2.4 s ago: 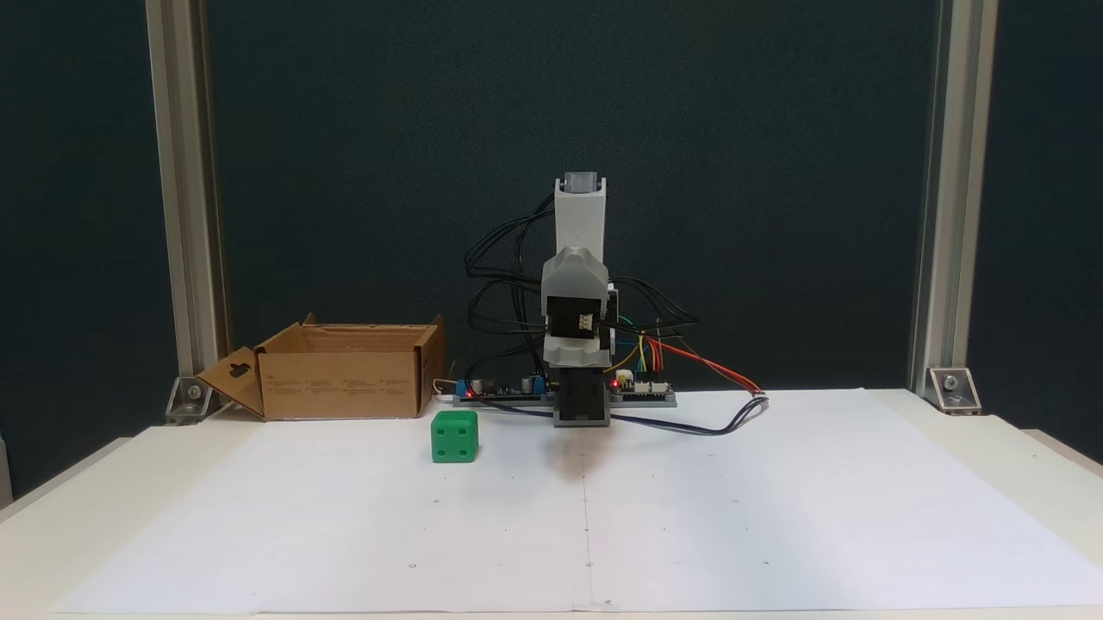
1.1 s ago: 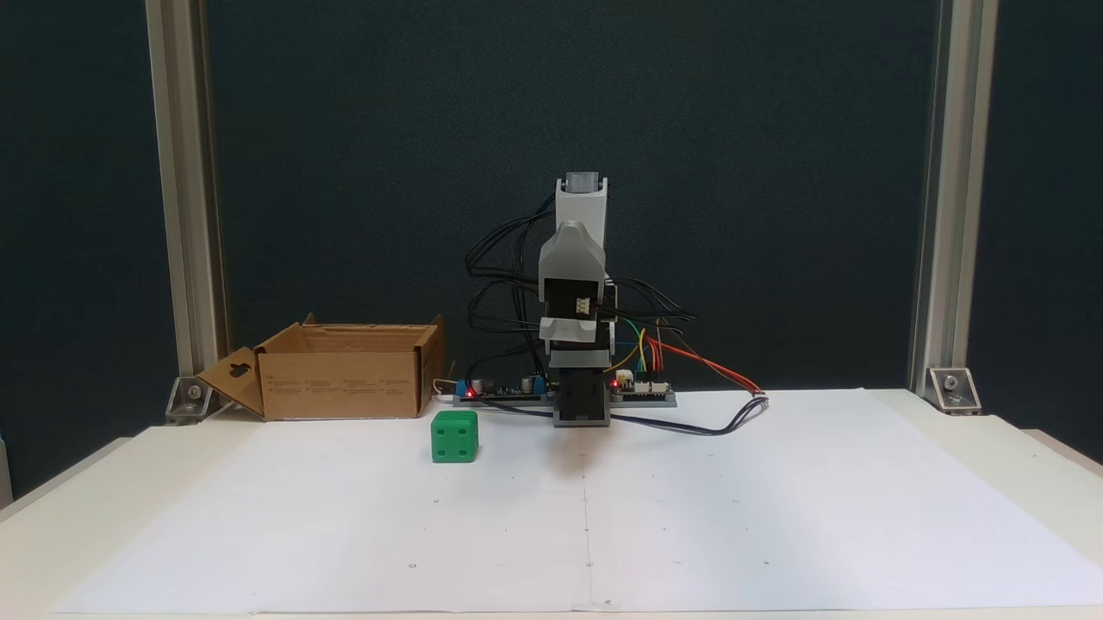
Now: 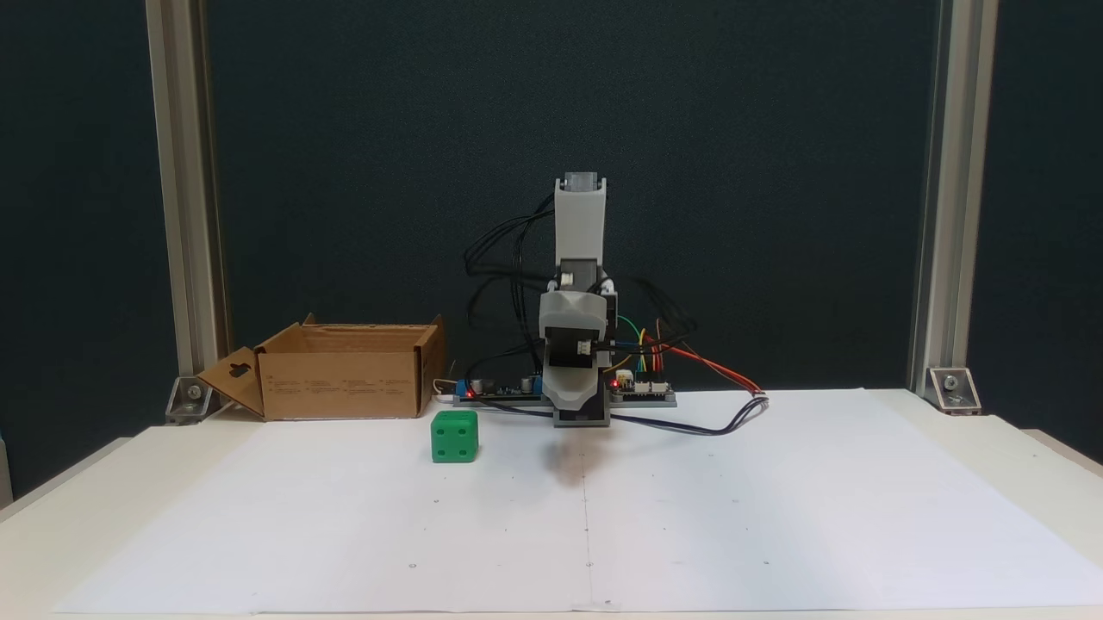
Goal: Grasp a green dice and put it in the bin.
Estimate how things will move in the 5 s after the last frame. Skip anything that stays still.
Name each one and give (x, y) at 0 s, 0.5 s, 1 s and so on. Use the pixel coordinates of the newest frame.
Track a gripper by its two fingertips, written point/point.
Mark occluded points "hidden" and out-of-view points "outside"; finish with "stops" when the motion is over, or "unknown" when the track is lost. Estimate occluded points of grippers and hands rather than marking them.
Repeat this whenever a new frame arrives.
grey robot gripper: (569, 308)/(569, 408) (539, 315)/(557, 382) (509, 321)/(546, 355) (479, 327)/(534, 329) (468, 336)/(514, 334) (456, 346)/(493, 339) (445, 355)/(472, 344) (441, 371)/(469, 358) (443, 392)/(470, 375) (436, 413)/(465, 398) (434, 424)/(464, 408)

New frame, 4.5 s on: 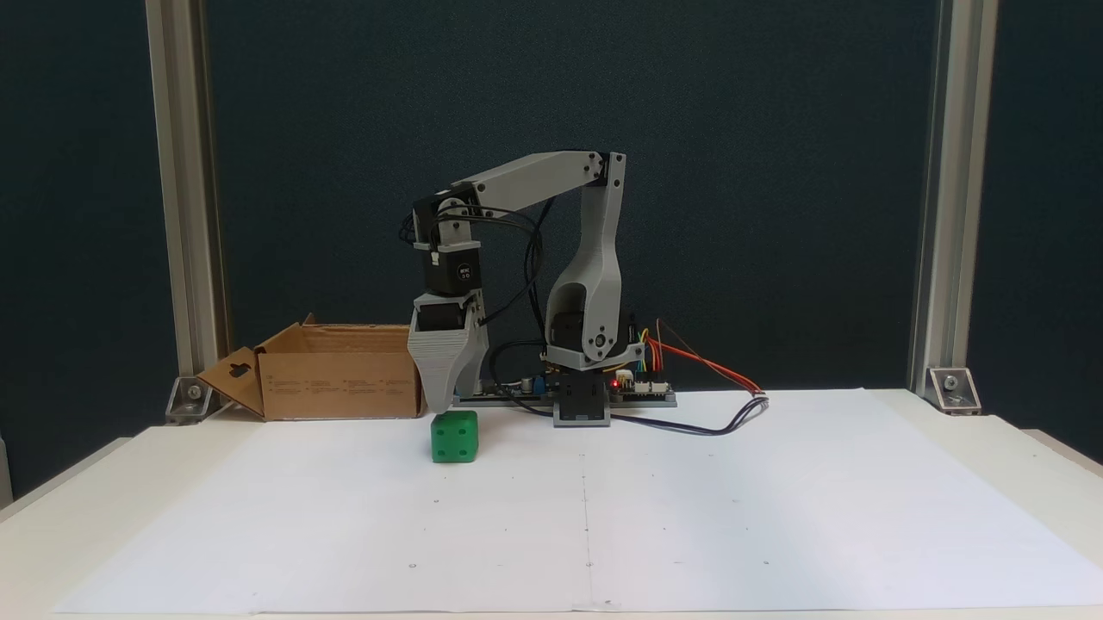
green dice: (455, 436) (455, 436) (455, 436) (455, 436) (455, 436) (455, 436) (455, 436) (452, 437) (443, 359) (432, 293) (386, 278)
grey robot gripper: (436, 413)/(465, 398) (434, 424)/(464, 408) (436, 425)/(464, 410) (437, 445)/(465, 426) (439, 459)/(466, 438) (446, 468)/(471, 448) (441, 470)/(467, 449) (436, 468)/(464, 448) (421, 386)/(457, 374) (400, 313)/(446, 309) (352, 292)/(405, 296)

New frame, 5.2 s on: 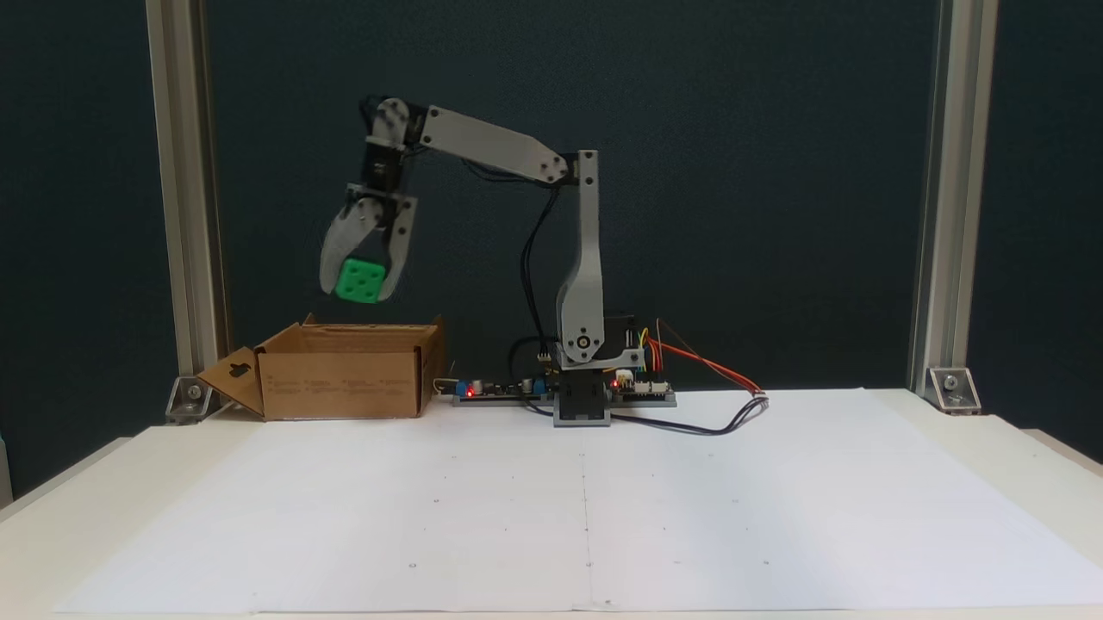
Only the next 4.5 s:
green dice: (360, 281) (358, 303) hidden hidden hidden hidden hidden hidden hidden hidden
grey robot gripper: (327, 293)/(383, 300) (334, 313)/(384, 315) (300, 285)/(361, 307) (265, 257)/(337, 298) (365, 250)/(415, 307) (555, 255)/(562, 327) (581, 308)/(581, 394) (575, 313)/(575, 407) (573, 277)/(574, 377) (571, 242)/(573, 346)

